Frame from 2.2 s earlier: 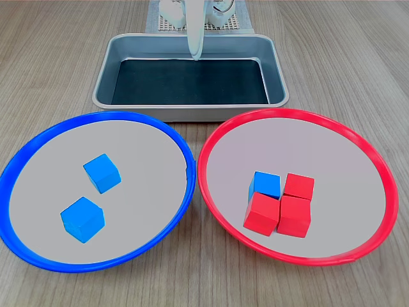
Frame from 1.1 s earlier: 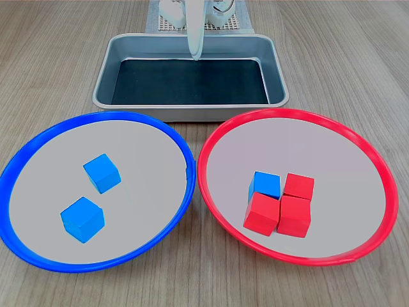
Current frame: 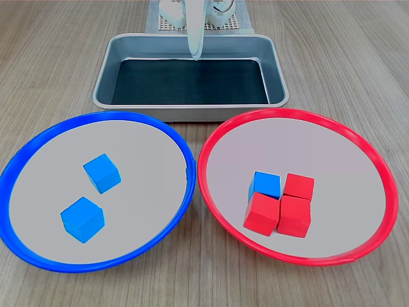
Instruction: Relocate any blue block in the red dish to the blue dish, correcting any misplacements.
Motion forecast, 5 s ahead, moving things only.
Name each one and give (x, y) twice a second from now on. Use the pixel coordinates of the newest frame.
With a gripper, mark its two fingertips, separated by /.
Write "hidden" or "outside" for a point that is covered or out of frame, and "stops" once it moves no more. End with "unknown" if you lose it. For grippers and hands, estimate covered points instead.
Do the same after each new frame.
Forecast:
blue block: (264, 189) (264, 189) (264, 189) (264, 189) (264, 189) (264, 189) (273, 190) (279, 191) (280, 191) (281, 192) (283, 193)
red block: (295, 216) (295, 216) (295, 216) (295, 216) (295, 216) (295, 216) (297, 216) (299, 216) (301, 217) (302, 218) (304, 219)
red block: (298, 191) (298, 191) (298, 191) (298, 191) (298, 191) (298, 191) (305, 193) (311, 195) (314, 196) (316, 196) (319, 197)
white robot gripper: (194, 54)/(196, 59) (190, 59)/(192, 63) (186, 65)/(187, 68) (224, 98)/(224, 96) (256, 140)/(256, 135) (255, 173)/(257, 163) (263, 193)/(265, 180) (280, 196)/(281, 183) (291, 196)/(292, 184) (298, 200)/(298, 186) (304, 203)/(304, 189)

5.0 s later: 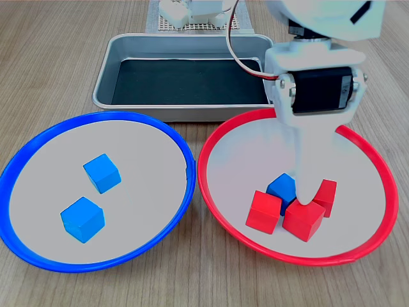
blue block: (283, 193) (271, 189) (260, 186) (256, 184) (259, 181) (263, 177) (265, 179) (270, 176) (271, 177) (271, 177) (289, 150)
white robot gripper: (304, 203)/(304, 189) (286, 201)/(287, 187) (267, 198)/(270, 186) (252, 193)/(263, 176) (247, 189)/(264, 167) (245, 187)/(265, 164) (254, 187)/(269, 165) (263, 183)/(276, 163) (257, 188)/(275, 163) (251, 190)/(272, 163) (269, 158)/(285, 137)

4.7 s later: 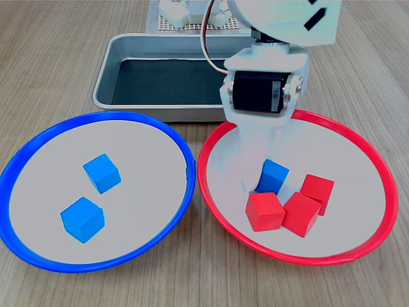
blue block: (271, 177) (302, 131) (132, 100) (120, 150) (127, 173) (111, 200) stops
white robot gripper: (249, 190)/(272, 164) (282, 137)/(294, 120) (111, 100)/(131, 88) (96, 160)/(121, 134) (106, 178)/(129, 155) (130, 168)/(144, 155) (186, 86)/(191, 86) (204, 53)/(206, 59) (197, 54)/(199, 59) stops

